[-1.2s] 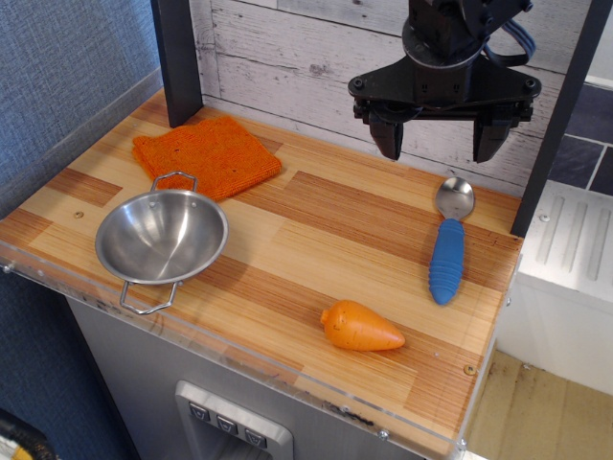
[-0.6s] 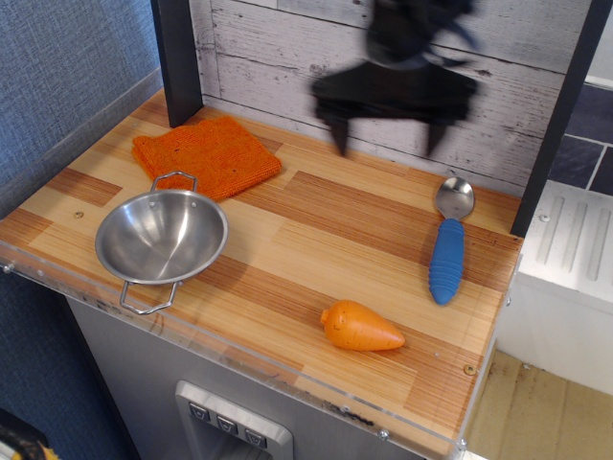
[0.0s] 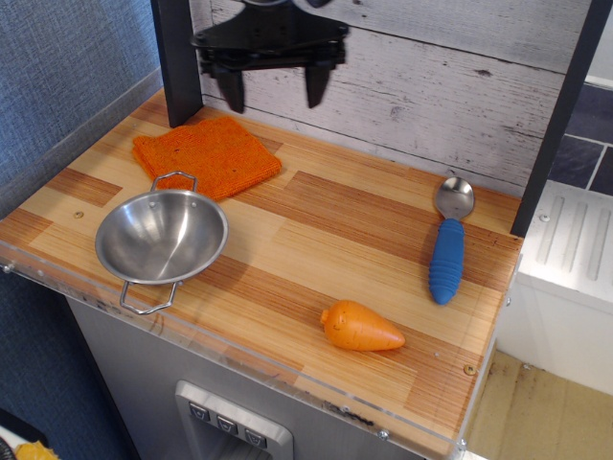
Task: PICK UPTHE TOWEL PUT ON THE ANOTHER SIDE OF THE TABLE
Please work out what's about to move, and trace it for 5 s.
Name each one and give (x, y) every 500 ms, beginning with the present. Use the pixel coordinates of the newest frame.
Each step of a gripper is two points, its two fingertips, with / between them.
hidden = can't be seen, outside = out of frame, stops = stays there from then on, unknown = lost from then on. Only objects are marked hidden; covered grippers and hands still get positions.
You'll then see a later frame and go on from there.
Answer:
orange towel: (207, 158) (207, 158) (207, 158) (207, 158) (223, 161) (244, 164) (264, 167) (337, 197) (381, 215) stops
black robot gripper: (239, 113)/(312, 107) (189, 101)/(259, 95) (179, 129)/(245, 122) (169, 158)/(232, 150) (184, 170)/(245, 161) (205, 177)/(265, 168) (227, 185)/(284, 175) (298, 219)/(361, 214) (338, 232)/(405, 229) (330, 214)/(399, 209) (329, 151)/(403, 140)

